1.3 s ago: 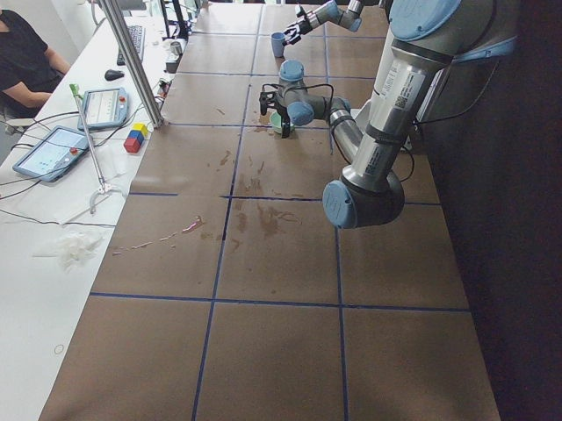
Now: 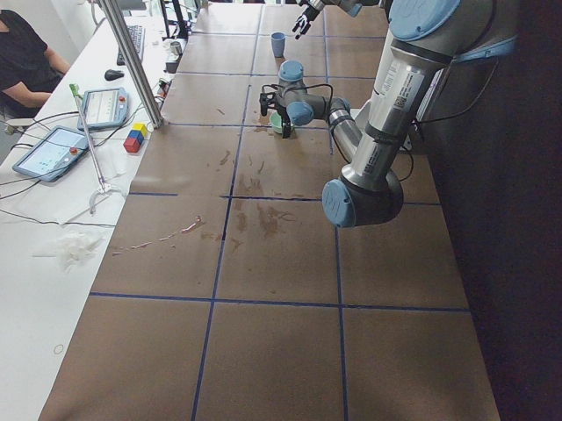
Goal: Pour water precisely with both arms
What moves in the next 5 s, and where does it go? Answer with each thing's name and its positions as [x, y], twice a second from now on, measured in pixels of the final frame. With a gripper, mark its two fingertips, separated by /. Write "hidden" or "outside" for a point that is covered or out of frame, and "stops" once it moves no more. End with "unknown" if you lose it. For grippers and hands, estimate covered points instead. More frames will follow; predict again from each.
robot's left gripper: [286, 138]/[284, 120] [289, 141]/[287, 124] [296, 141]/[294, 125] [296, 137]/[294, 121] [291, 136]/[287, 121] [287, 136]/[283, 122] [286, 135]/[284, 128] [283, 129]/[283, 129] [282, 134]/[282, 134] [277, 156]/[277, 155] [275, 186]/[275, 185]
robot's right gripper: [297, 38]/[294, 32] [297, 29]/[293, 23] [294, 19]/[291, 12] [293, 16]/[289, 10] [291, 14]/[286, 9] stops

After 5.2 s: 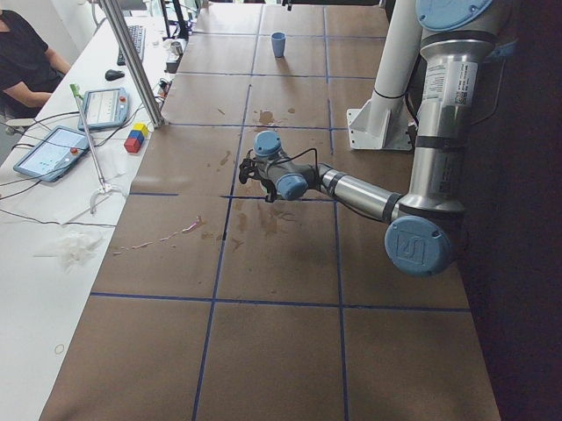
robot's left gripper: [274, 199]/[275, 198] [269, 236]/[269, 235] [268, 252]/[268, 252] [267, 257]/[269, 251] [263, 262]/[269, 240] [245, 262]/[250, 235] [242, 282]/[249, 253] [248, 301]/[256, 270] [263, 296]/[267, 264] [264, 284]/[270, 254] [270, 285]/[277, 254]
robot's right gripper: [290, 11]/[285, 6] [290, 11]/[285, 6] [290, 11]/[285, 6] [291, 11]/[286, 6] [291, 11]/[286, 6] [291, 10]/[287, 5] [290, 7]/[289, 0] [291, 4]/outside stops

